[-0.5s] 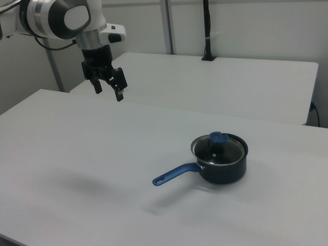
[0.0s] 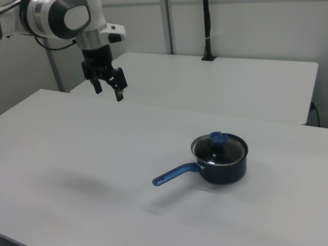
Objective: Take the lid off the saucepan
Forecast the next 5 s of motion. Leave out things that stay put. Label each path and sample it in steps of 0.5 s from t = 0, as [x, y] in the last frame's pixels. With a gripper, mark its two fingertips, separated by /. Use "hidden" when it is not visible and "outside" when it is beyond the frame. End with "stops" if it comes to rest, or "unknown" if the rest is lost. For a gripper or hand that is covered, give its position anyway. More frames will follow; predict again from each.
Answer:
glass lid with blue knob: [218, 149] [218, 149] [218, 149] [219, 149] [220, 149] [221, 149] [222, 149] [205, 144] [171, 132] [152, 138] [147, 160]
gripper: [119, 99]/[100, 93] [121, 100]/[102, 93] [168, 110]/[149, 102] [216, 132]/[199, 120] [227, 145]/[210, 133] [229, 146]/[212, 135] [228, 147]/[214, 137] [227, 146]/[216, 138] [204, 122]/[192, 115] [135, 141]/[122, 136] [146, 166]/[134, 161]

